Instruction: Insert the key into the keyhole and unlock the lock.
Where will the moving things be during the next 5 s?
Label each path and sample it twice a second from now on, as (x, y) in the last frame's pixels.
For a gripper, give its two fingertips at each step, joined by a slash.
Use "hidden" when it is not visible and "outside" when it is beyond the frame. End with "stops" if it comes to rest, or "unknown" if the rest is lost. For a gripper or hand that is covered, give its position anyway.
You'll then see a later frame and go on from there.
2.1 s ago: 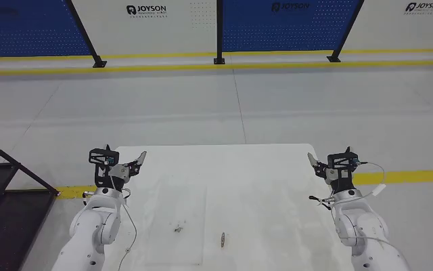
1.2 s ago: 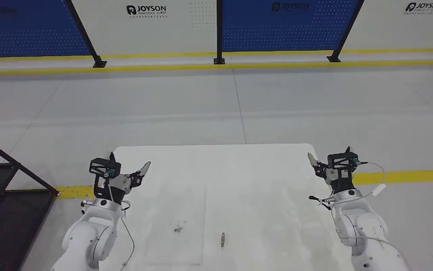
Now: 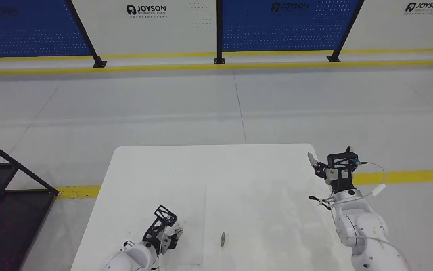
small silver key: (178, 230) (178, 230) (178, 230) hidden hidden (177, 218) (175, 216) stops
robot's left gripper: (167, 220)/(185, 234) (173, 220)/(185, 229) (176, 221)/(187, 230) (178, 222)/(180, 223) (178, 214)/(178, 215) (177, 211)/(178, 211) (174, 209)/(174, 210) stops
robot's right gripper: (305, 154)/(348, 149) (305, 154)/(348, 149) (305, 154)/(348, 149) (305, 154)/(348, 149) (305, 154)/(348, 149) (302, 156)/(345, 149) (247, 217)/(279, 188) (218, 262)/(241, 223) (209, 264)/(232, 228) (212, 248)/(226, 230) (220, 237)/(221, 236)

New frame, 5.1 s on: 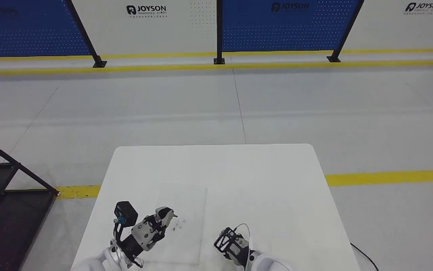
small silver key: (173, 215) (176, 209) (185, 209) (188, 207) (189, 204) (190, 202) (200, 207) (209, 207) (213, 206) (217, 206) (218, 206)
brass padlock: hidden (228, 217) (236, 202) (237, 201) (234, 203) stops
robot's left gripper: (174, 209)/(174, 210) (176, 204)/(176, 204) (184, 201)/(184, 202) (186, 200)/(186, 201) (190, 199)/(190, 199) (184, 195)/(184, 195) (193, 201)/(193, 201) (203, 202)/(203, 202) (208, 201)/(208, 201) (210, 200)/(210, 200) (211, 201)/(211, 201)
robot's right gripper: (220, 236)/(221, 235) (223, 215)/(223, 214) (233, 198)/(233, 197) (233, 197)/(233, 197) (233, 195)/(233, 194) (229, 200)/(229, 199) stops

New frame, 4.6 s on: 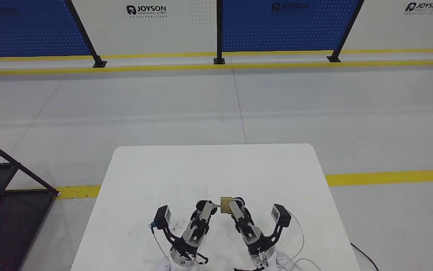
robot's left gripper: (211, 200)/(211, 200) (211, 199)/(212, 202) (208, 197)/(209, 207) (210, 200)/(211, 204) (212, 202)/(212, 202) (211, 201)/(212, 203) (211, 200)/(213, 206) (213, 203)/(213, 203) (215, 207)/(215, 207) (217, 210)/(217, 211) (219, 213)/(219, 214)

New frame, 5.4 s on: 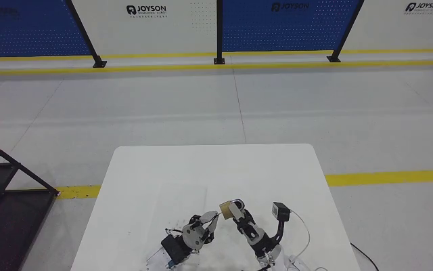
brass padlock: (231, 209) (231, 209) (231, 209) (230, 210) (227, 211) (225, 211) stops
robot's left gripper: (218, 214)/(219, 214) (218, 215)/(218, 216) (200, 201)/(225, 231) (176, 192)/(200, 226) (178, 197)/(191, 224) (200, 206)/(212, 225) (207, 210)/(214, 222) (211, 212)/(217, 222) (214, 216)/(215, 216) stops
robot's right gripper: (228, 203)/(228, 202) (227, 203)/(227, 203) (229, 202)/(229, 202) (227, 205)/(227, 204) (223, 208)/(223, 208) (222, 206)/(222, 205) (221, 206)/(221, 205) (221, 207)/(221, 206) (220, 208)/(221, 207) (219, 209)/(219, 208) (218, 211)/(218, 211)

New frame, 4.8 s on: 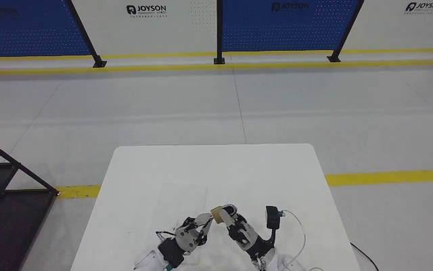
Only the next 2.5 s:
small silver key: (213, 217) (214, 216) (208, 217) (182, 232) stops
brass padlock: (223, 213) (225, 213) (218, 212) (188, 224) stops
robot's left gripper: (213, 216)/(213, 217) (201, 206)/(218, 227) (174, 199)/(195, 234) (145, 207)/(161, 228) stops
robot's right gripper: (219, 210)/(219, 209) (220, 210)/(220, 209) (213, 210)/(213, 209) (182, 224)/(183, 224) (175, 228)/(185, 223) (177, 224)/(205, 208)

